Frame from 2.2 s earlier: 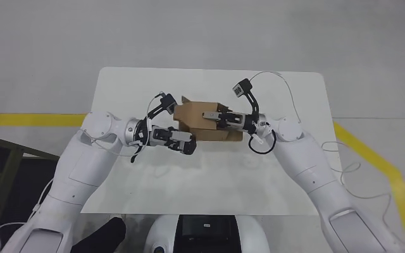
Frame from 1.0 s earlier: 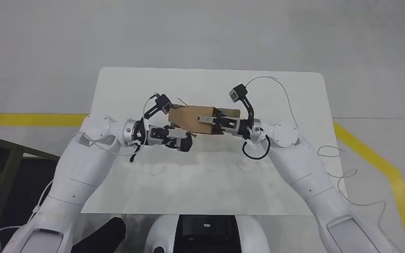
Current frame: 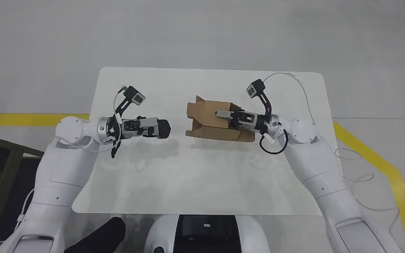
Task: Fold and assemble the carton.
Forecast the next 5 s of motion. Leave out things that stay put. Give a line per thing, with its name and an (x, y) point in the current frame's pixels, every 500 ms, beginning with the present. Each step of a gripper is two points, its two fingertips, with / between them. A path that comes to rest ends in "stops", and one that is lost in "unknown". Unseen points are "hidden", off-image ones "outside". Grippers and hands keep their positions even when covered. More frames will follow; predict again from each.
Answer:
brown cardboard carton: (217, 120) (217, 120) (217, 120) (217, 120) (217, 120) (217, 120) (217, 120) (217, 120) (216, 118) (212, 121) (209, 126)
robot's left gripper: (170, 129)/(157, 121) (171, 122)/(158, 116) (171, 104)/(169, 119) (170, 106)/(170, 135) (168, 103)/(168, 132) (165, 99)/(178, 140) (167, 107)/(178, 149) (168, 109)/(179, 150) (177, 121)/(183, 161) (188, 126)/(191, 168) (192, 128)/(192, 171)
robot's right gripper: (215, 113)/(215, 113) (215, 113)/(215, 113) (215, 113)/(215, 113) (215, 113)/(215, 113) (215, 113)/(215, 113) (215, 113)/(215, 113) (215, 113)/(215, 113) (215, 113)/(215, 113) (215, 110)/(215, 110) (210, 113)/(210, 113) (206, 120)/(206, 120)

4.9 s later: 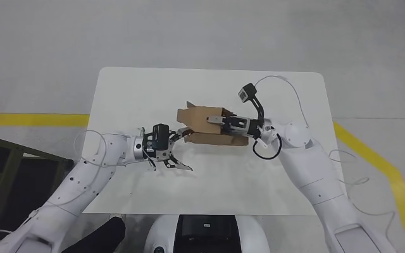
brown cardboard carton: (210, 125) (207, 129) (206, 130) (205, 131) (204, 132) (204, 134) (204, 135) (203, 135) (204, 135) (203, 137) (202, 140)
robot's left gripper: (191, 128)/(191, 171) (192, 127)/(191, 170) (191, 125)/(190, 168) (191, 125)/(191, 165) (191, 127)/(191, 160) (188, 126)/(187, 161) (187, 127)/(187, 149) (191, 131)/(190, 146) (193, 132)/(193, 148) (176, 118)/(178, 135) (169, 104)/(174, 120)
robot's right gripper: (207, 119)/(207, 119) (203, 125)/(203, 125) (202, 128)/(202, 128) (202, 129)/(202, 129) (202, 130)/(202, 130) (202, 132)/(202, 132) (201, 134)/(201, 134) (201, 134)/(201, 134) (202, 133)/(202, 133) (203, 132)/(203, 133) (196, 145)/(196, 145)

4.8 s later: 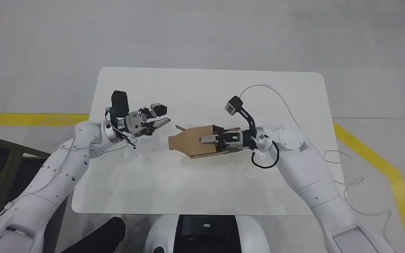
brown cardboard carton: (202, 141) (202, 138) (201, 137) (200, 139) (202, 137) (206, 129) (203, 130) (202, 130) (208, 127) (205, 129) (201, 132)
robot's left gripper: (166, 106)/(170, 122) (177, 109)/(181, 125) (184, 119)/(187, 137) (187, 119)/(189, 137) (185, 118)/(188, 136) (181, 121)/(184, 139) (187, 121)/(189, 140) (186, 122)/(188, 141) (167, 107)/(173, 138) (157, 96)/(166, 138) (162, 92)/(176, 129)
robot's right gripper: (200, 139)/(200, 139) (197, 139)/(197, 139) (198, 135)/(198, 136) (197, 137)/(197, 137) (198, 136)/(198, 136) (207, 123)/(207, 123) (198, 129)/(198, 129) (197, 129)/(197, 129) (206, 123)/(206, 123) (202, 126)/(202, 126) (197, 131)/(197, 131)

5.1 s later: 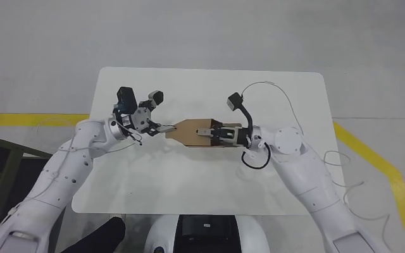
brown cardboard carton: (201, 133) (201, 134) (201, 134) (202, 133) (201, 136) (200, 138) (198, 140) (197, 140) (197, 140) (198, 139) (203, 136)
robot's left gripper: (162, 92)/(176, 129) (161, 96)/(173, 133) (162, 98)/(173, 137) (165, 101)/(176, 141) (165, 101)/(175, 140) (169, 101)/(179, 140) (172, 103)/(181, 143) (174, 103)/(182, 144) (175, 104)/(183, 144) (175, 103)/(183, 144) (167, 102)/(176, 141)
robot's right gripper: (197, 131)/(197, 131) (196, 133)/(196, 133) (197, 133)/(197, 133) (197, 132)/(197, 132) (196, 134)/(196, 134) (194, 137)/(194, 137) (192, 139)/(191, 139) (191, 138)/(191, 138) (191, 138)/(191, 138) (191, 139)/(190, 139) (197, 132)/(197, 132)

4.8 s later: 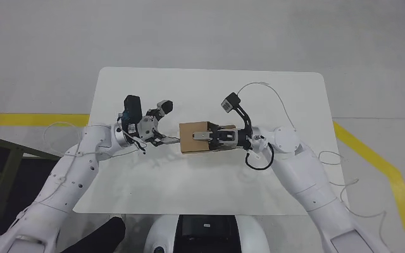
brown cardboard carton: (199, 137) (208, 134) (207, 138) (205, 140) stops
robot's left gripper: (171, 102)/(180, 142) (168, 110)/(176, 149) (178, 120)/(184, 158) (184, 120)/(190, 157) (189, 120)/(194, 157) (193, 119)/(197, 156) stops
robot's right gripper: (193, 136)/(193, 136) (200, 130)/(200, 130) (200, 134)/(200, 134) (198, 134)/(200, 140) (208, 134)/(212, 142) (218, 147)/(222, 155) (215, 140)/(216, 148) (209, 135)/(208, 143) (205, 132)/(203, 142) (203, 132)/(202, 141) (211, 136)/(210, 144)

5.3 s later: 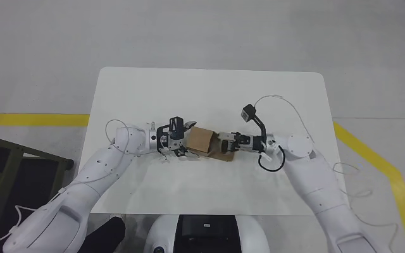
robot's right gripper: (220, 135)/(219, 145) (217, 134)/(218, 140) (212, 135)/(214, 141) (207, 135)/(208, 143) (204, 133)/(203, 143) (204, 130)/(203, 140) (205, 128)/(205, 139) (204, 129)/(204, 140) (203, 128)/(203, 140) (218, 124)/(222, 134) (228, 132)/(232, 142)

